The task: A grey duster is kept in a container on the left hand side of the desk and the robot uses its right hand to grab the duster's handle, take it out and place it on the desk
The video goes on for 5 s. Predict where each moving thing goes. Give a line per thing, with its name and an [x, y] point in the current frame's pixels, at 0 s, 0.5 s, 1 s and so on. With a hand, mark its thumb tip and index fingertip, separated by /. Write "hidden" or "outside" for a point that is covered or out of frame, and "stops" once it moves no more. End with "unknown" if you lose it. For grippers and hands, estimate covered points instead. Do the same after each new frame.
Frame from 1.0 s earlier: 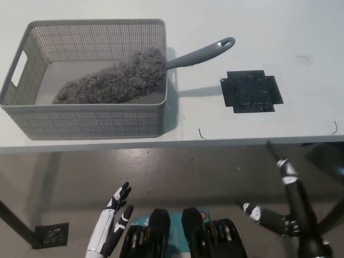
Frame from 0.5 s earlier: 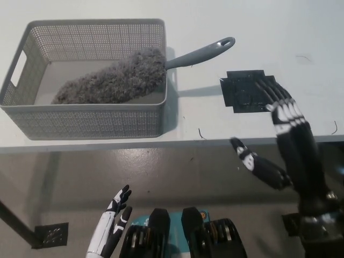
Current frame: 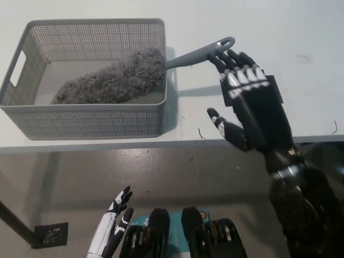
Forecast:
grey fluffy duster: [132, 75] [132, 75] [132, 75] [132, 75] [130, 74] [129, 66] [142, 45] [173, 10] hidden [298, 2] [295, 8]
left robot hand: [131, 209]/[128, 187] [133, 211]/[131, 185] [134, 212]/[131, 185] [134, 212]/[132, 185] [136, 212]/[134, 185] [138, 214]/[136, 186] [139, 214]/[138, 187] [140, 214]/[138, 187] [139, 214]/[137, 186] [137, 213]/[135, 185] [134, 213]/[132, 184]
right robot hand: [210, 110]/[209, 55] [200, 81]/[187, 26] [196, 74]/[182, 21] [184, 76]/[169, 25] [182, 74]/[166, 35] [196, 63]/[186, 42] [213, 62]/[211, 47] [220, 47]/[229, 35] [251, 10]/[258, 2] [303, 30]/[308, 11] [333, 49]/[330, 25]

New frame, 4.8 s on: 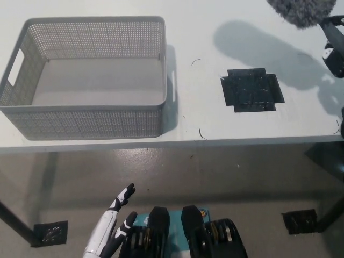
grey fluffy duster: [297, 4] [293, 14] [268, 50] [252, 78] [250, 92] [250, 96] stops
left robot hand: [134, 213]/[133, 184] [133, 212]/[132, 183] [132, 211]/[130, 182] [132, 210]/[128, 180] [132, 210]/[127, 181] [133, 210]/[127, 182] [134, 212]/[127, 184] [135, 213]/[127, 185] stops
right robot hand: [329, 45]/[326, 21] [340, 54]/[336, 32] [330, 71]/[323, 53] [324, 89]/[313, 70] [321, 108]/[314, 74] [319, 118]/[322, 70] [317, 114]/[329, 70] [318, 114]/[335, 70] [278, 139]/[293, 100] [214, 177]/[227, 135] [187, 210]/[207, 137]

